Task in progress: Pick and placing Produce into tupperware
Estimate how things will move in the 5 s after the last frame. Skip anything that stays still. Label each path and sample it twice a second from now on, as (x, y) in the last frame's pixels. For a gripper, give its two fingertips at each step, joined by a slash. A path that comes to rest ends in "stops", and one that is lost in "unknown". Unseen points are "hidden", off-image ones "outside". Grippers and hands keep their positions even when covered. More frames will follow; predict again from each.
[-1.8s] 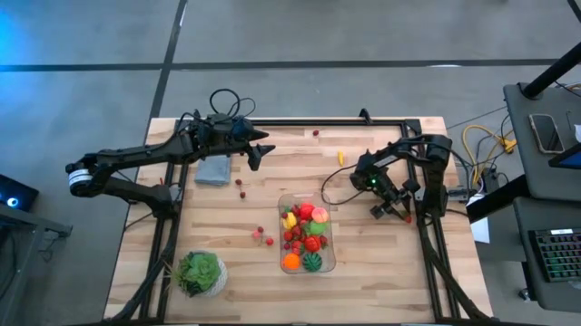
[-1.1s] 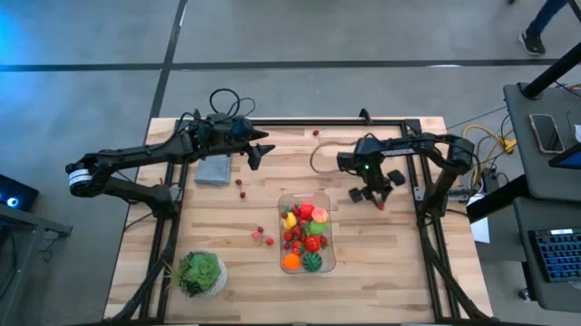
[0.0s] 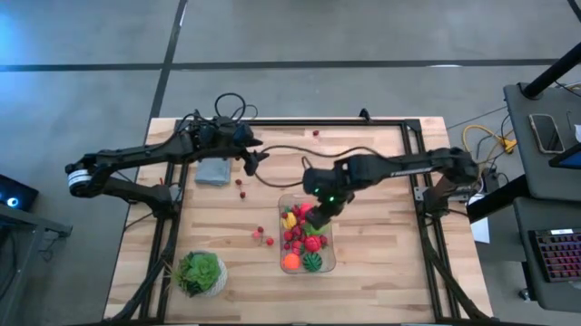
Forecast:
dark red cherry: (238, 182) (238, 182) hidden hidden hidden hidden (274, 180) (297, 212) (298, 219) stops
robot's left gripper: (262, 142)/(269, 152) (244, 151)/(251, 162) (234, 173)/(243, 181) (235, 178)/(242, 184) (238, 178)/(241, 181) (247, 171)/(250, 174) (273, 176)/(273, 180) (294, 210)/(295, 213) (292, 210)/(297, 220) (260, 185)/(269, 196) (242, 180)/(251, 191)
robot's right gripper: (317, 223)/(322, 219) (310, 187)/(324, 177) (319, 166)/(336, 157) (324, 162)/(339, 153) (325, 161)/(339, 152) (327, 156)/(342, 149) (349, 141)/(366, 137) (368, 151)/(384, 146) (359, 169)/(375, 164) (344, 157)/(358, 154) (335, 160)/(347, 157)

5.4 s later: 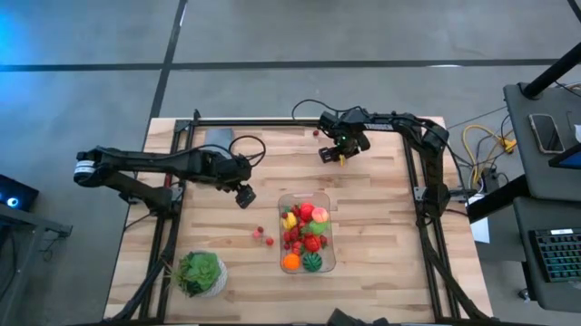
small yellow banana: (341, 158) (341, 158) (340, 158) hidden hidden (311, 227) stops
robot's left gripper: (242, 180)/(251, 191) (242, 180)/(251, 191) (243, 180)/(251, 191) (242, 180)/(251, 191) (237, 182)/(247, 192) (237, 190)/(247, 199) (237, 190)/(247, 199) (243, 192)/(249, 198) (246, 195)/(248, 197) (277, 191)/(277, 194) (299, 217)/(299, 223)
robot's right gripper: (337, 162)/(345, 159) (340, 160)/(342, 160) (331, 172)/(332, 171) (317, 219)/(319, 215) (317, 216)/(324, 207) (323, 209)/(329, 201) (324, 208)/(330, 200) (324, 208)/(330, 200) (324, 208)/(330, 200) (331, 209)/(337, 200) (340, 202)/(345, 194)

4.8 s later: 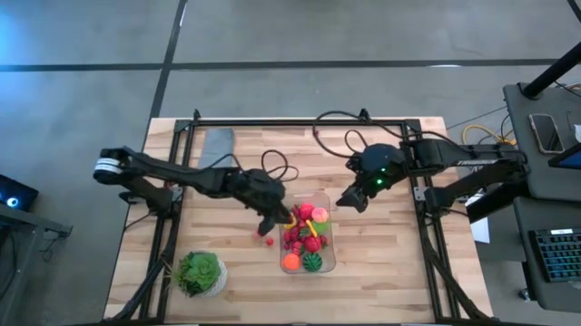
robot's left gripper: (292, 217)/(292, 220) (287, 214)/(289, 224) (246, 202)/(252, 213) (247, 225)/(249, 238) (245, 209)/(248, 222) (232, 184)/(238, 197) (229, 176)/(235, 189) stops
robot's right gripper: (337, 204)/(342, 196) (344, 200)/(349, 192) (345, 195)/(351, 186) (345, 194)/(350, 185) (339, 154)/(350, 152) (312, 133)/(322, 134) (313, 132)/(324, 131) (313, 133)/(324, 133) (312, 133)/(320, 133) stops

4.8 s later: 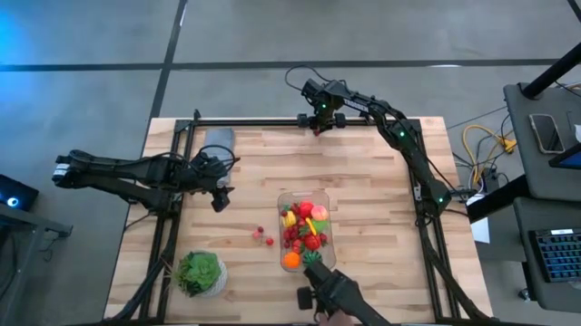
dark red cherry: (316, 132) (316, 134) hidden (313, 211) (305, 216) stops
small pink peach: (256, 235) (256, 235) (256, 235) (256, 235) (256, 235) hidden hidden hidden (255, 233) (269, 196) (291, 218)
robot's left gripper: (227, 174)/(234, 186) (230, 174)/(237, 186) (236, 180)/(242, 192) (239, 208)/(246, 218) (248, 229)/(250, 242) (255, 226)/(257, 240) (257, 229)/(259, 239) (256, 233)/(257, 238) (252, 229)/(253, 234) (270, 193)/(270, 198) (292, 215)/(292, 221)
robot's right gripper: (314, 133)/(318, 133) (313, 136)/(316, 136) (314, 196)/(315, 192) (312, 219)/(315, 205) (327, 186)/(335, 169) (339, 177)/(349, 161) (340, 180)/(350, 165) (342, 177)/(352, 161) stops

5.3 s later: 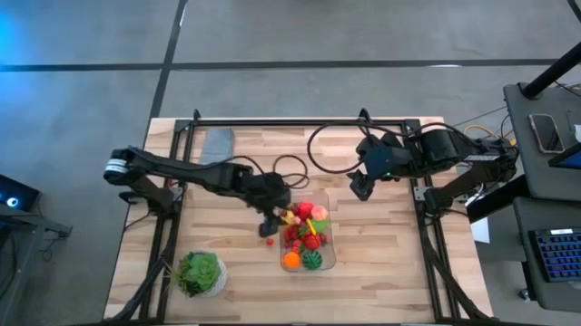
robot's left gripper: (288, 209)/(288, 223) (246, 207)/(250, 220) (241, 205)/(244, 218) (246, 214)/(247, 227) (254, 221)/(253, 235) (264, 222)/(263, 234) (263, 223)/(262, 233) stops
robot's right gripper: (349, 174)/(359, 160) (341, 179)/(351, 164) (320, 190)/(327, 175) (320, 172)/(329, 159) (333, 172)/(341, 159) (336, 170)/(344, 156) stops

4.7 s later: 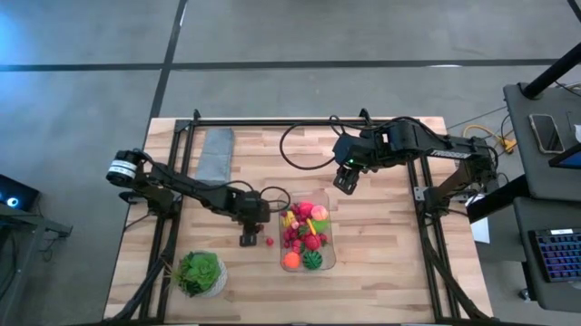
dark red cherry: (261, 227) (261, 227) (261, 227) (271, 219) (278, 225) (285, 231) stops
robot's left gripper: (262, 223)/(262, 229) (261, 223)/(261, 229) (263, 224)/(263, 228) (275, 217)/(274, 221) (300, 227)/(298, 233) (286, 219)/(283, 236) (269, 228)/(267, 244) (274, 232)/(273, 248) stops
robot's right gripper: (339, 170)/(347, 156) (339, 170)/(347, 156) (339, 170)/(347, 156) (342, 160)/(352, 147) (351, 156)/(362, 144) (358, 156)/(369, 144) (358, 156)/(369, 144) (358, 156)/(369, 144) (358, 156)/(369, 144) (359, 167)/(368, 154) (356, 205)/(355, 188)

